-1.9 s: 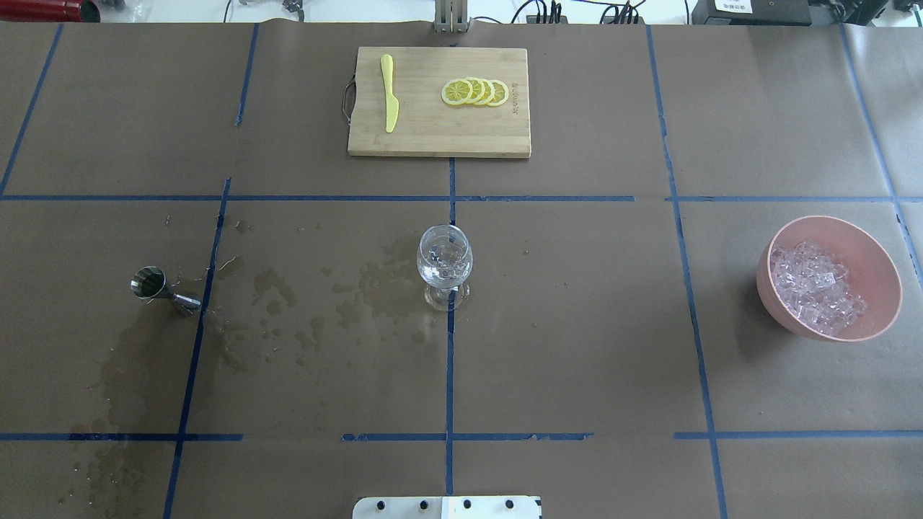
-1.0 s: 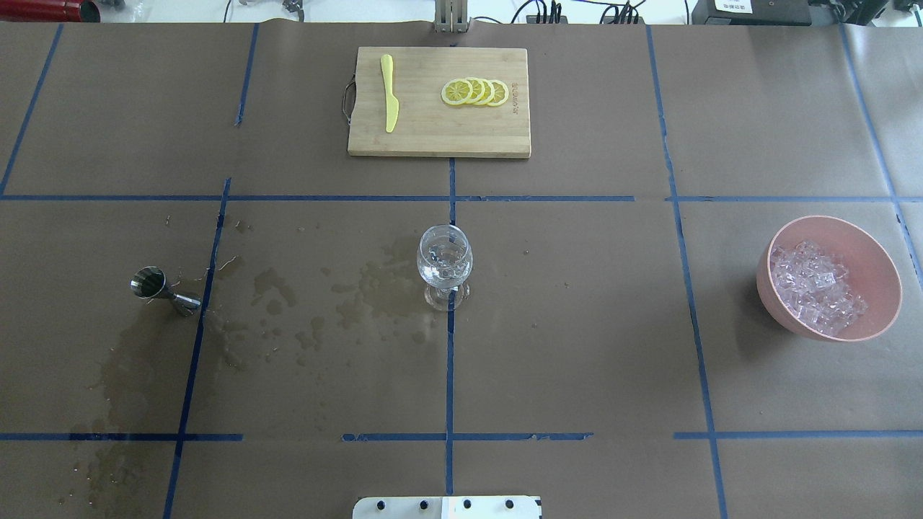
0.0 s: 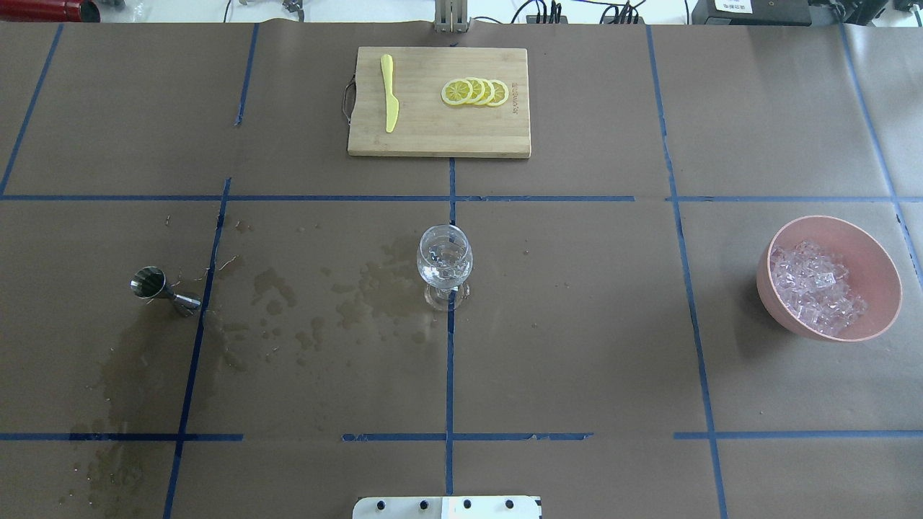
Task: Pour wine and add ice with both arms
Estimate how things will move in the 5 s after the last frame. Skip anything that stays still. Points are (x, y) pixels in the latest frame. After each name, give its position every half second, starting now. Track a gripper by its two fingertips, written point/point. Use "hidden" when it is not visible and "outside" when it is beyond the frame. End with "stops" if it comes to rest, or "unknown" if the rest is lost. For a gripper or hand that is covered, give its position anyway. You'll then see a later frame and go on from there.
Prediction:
robot's left gripper: outside outside outside outside/(35, 170) (75, 184)/(128, 200) (105, 231)/(161, 244) (118, 259)/(173, 270) (130, 272)/(184, 282) (140, 278)/(193, 287) (162, 287)/(192, 293) (166, 291)/(194, 297)

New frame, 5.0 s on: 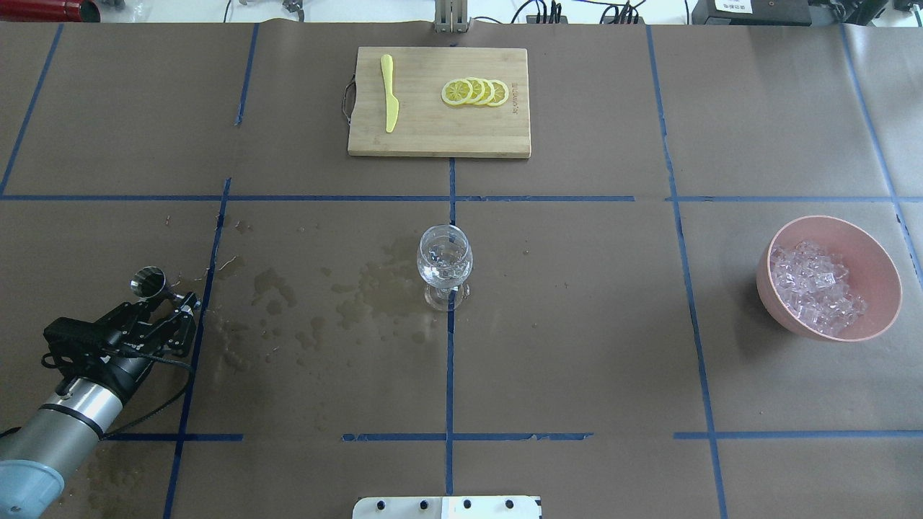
steel jigger: (163, 290) (163, 290) (163, 290) (163, 290) (163, 290) (163, 290) (163, 290) (163, 290) (163, 287) (152, 281) (142, 274)
robot's left gripper: (166, 291)/(194, 297) (164, 291)/(193, 297) (163, 291)/(191, 296) (161, 291)/(189, 296) (160, 291)/(187, 297) (164, 291)/(185, 295) (163, 288)/(183, 292) (165, 288)/(184, 292) (169, 287)/(181, 290) (161, 282)/(173, 284) (151, 273)/(163, 277)

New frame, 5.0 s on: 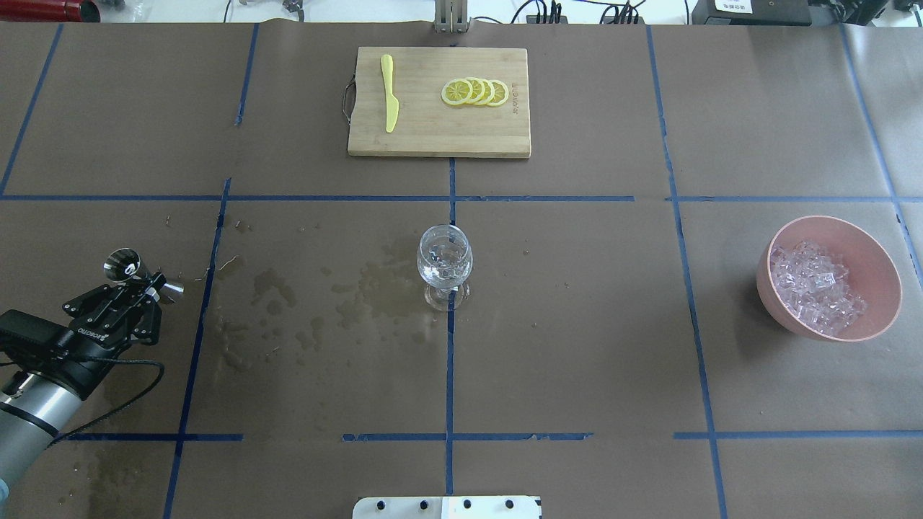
steel jigger: (141, 274) (180, 278) (218, 283) (260, 286) (336, 278) (398, 271) (403, 256) (405, 253) (411, 252) (417, 251) (421, 250)
robot's left gripper: (151, 273)/(163, 277) (160, 269)/(173, 277) (217, 289)/(227, 301) (271, 285)/(278, 299) (340, 283)/(347, 296) (396, 281)/(404, 295) (394, 269)/(401, 283) stops

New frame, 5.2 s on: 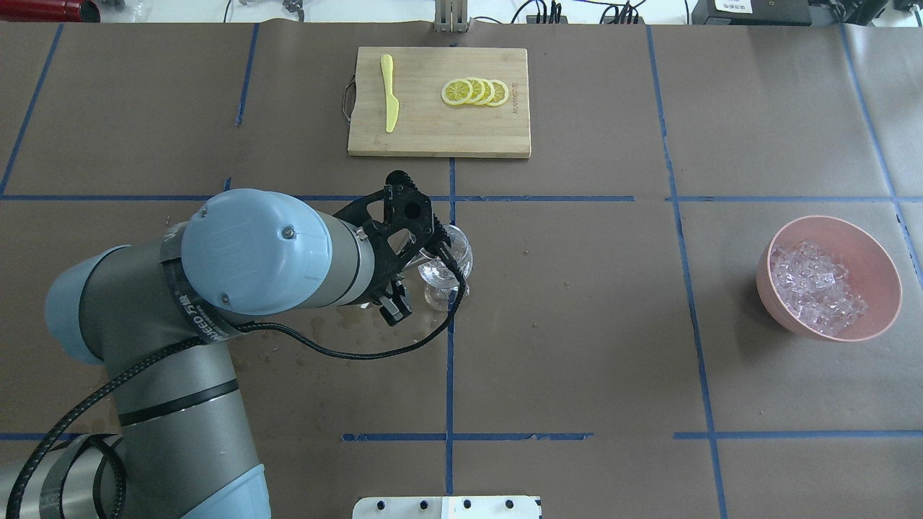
robot's left gripper: (388, 267)/(397, 280) (388, 266)/(396, 280) (385, 266)/(394, 279) (392, 265)/(401, 278) (388, 265)/(397, 278) (386, 265)/(395, 278) (387, 260)/(394, 274) (385, 253)/(393, 268) (385, 253)/(392, 267) (385, 249)/(392, 264) (365, 239)/(372, 254)

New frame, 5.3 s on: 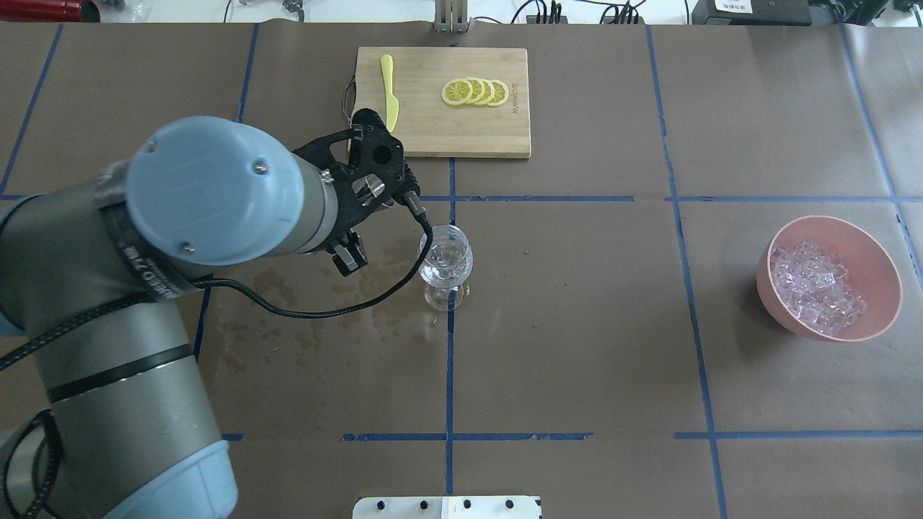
steel jigger: (362, 190) (301, 189) (206, 178) (154, 196) (150, 251) (161, 284) (163, 294) stops
robot's left gripper: (338, 214)/(347, 228) (291, 209)/(302, 222) (215, 188)/(228, 196) (165, 196)/(178, 202) (158, 251)/(171, 255) (169, 287)/(180, 290) (171, 294)/(183, 297) (172, 297)/(185, 300) (153, 293)/(193, 304) (124, 279)/(177, 289) (117, 265)/(171, 277)

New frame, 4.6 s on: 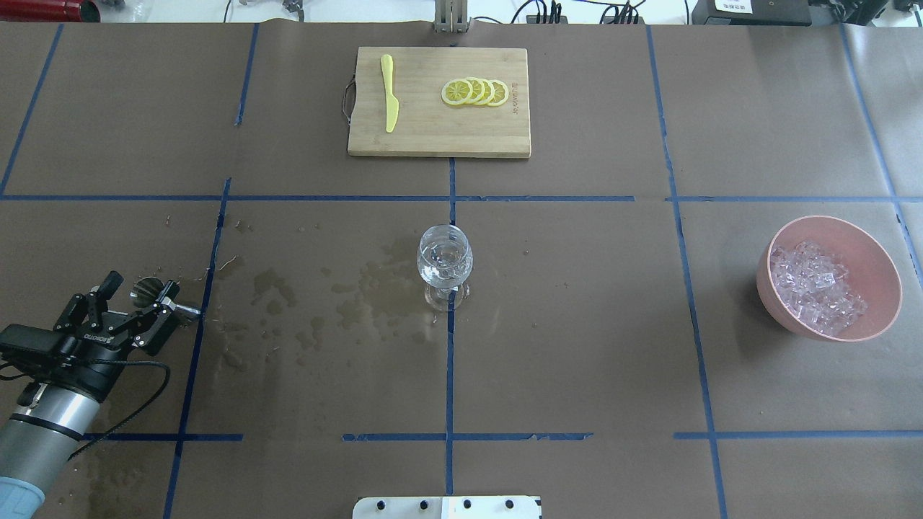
robot's left gripper: (122, 276)/(175, 285) (113, 261)/(169, 275) (120, 232)/(175, 260) (109, 135)/(161, 180) (2, 45)/(52, 96) outside outside outside outside outside outside
robot's right gripper: outside outside outside outside outside outside outside outside outside (905, 223)/outside (821, 254)/(878, 258)

